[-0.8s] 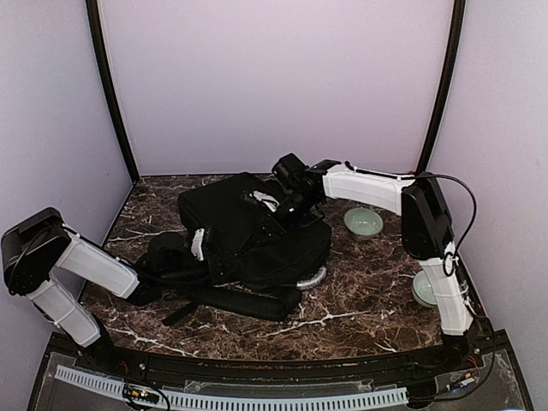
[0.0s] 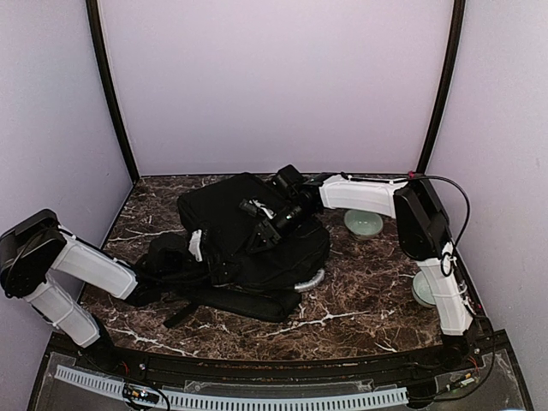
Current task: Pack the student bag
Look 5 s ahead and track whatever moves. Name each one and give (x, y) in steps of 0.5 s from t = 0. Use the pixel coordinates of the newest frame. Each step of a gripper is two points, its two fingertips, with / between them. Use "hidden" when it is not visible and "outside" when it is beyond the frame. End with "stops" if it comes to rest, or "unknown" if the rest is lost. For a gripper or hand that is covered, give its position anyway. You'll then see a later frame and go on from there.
black backpack: (253, 241) (253, 240) (254, 239) (257, 238) (259, 237) (261, 236) stops
robot's left gripper: (226, 264)/(240, 262) (220, 258)/(230, 252) (231, 255)/(232, 254) (235, 247)/(236, 246) (241, 245)/(242, 244) (245, 243)/(246, 242) stops
robot's right gripper: (248, 253)/(254, 252) (249, 254)/(254, 252) (256, 249)/(261, 246) (248, 252)/(255, 246) (250, 255)/(259, 249) (253, 243)/(261, 246) (256, 244)/(259, 246) (257, 241)/(260, 243) (259, 241)/(260, 242) (257, 240)/(259, 240) (263, 234)/(263, 234)

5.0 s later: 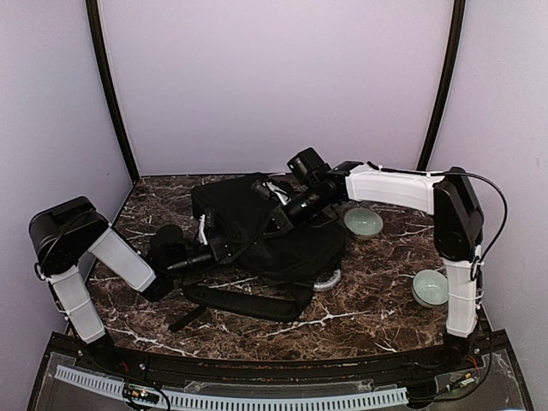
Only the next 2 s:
robot's left gripper: (248, 245)/(249, 244) (243, 250)/(244, 250) (241, 252)/(242, 251) (239, 255)/(242, 253) (195, 200)/(219, 200)
robot's right gripper: (262, 235)/(262, 235) (290, 222)/(290, 222) (317, 208)/(317, 208) (321, 205)/(326, 206) (356, 150)/(367, 148)

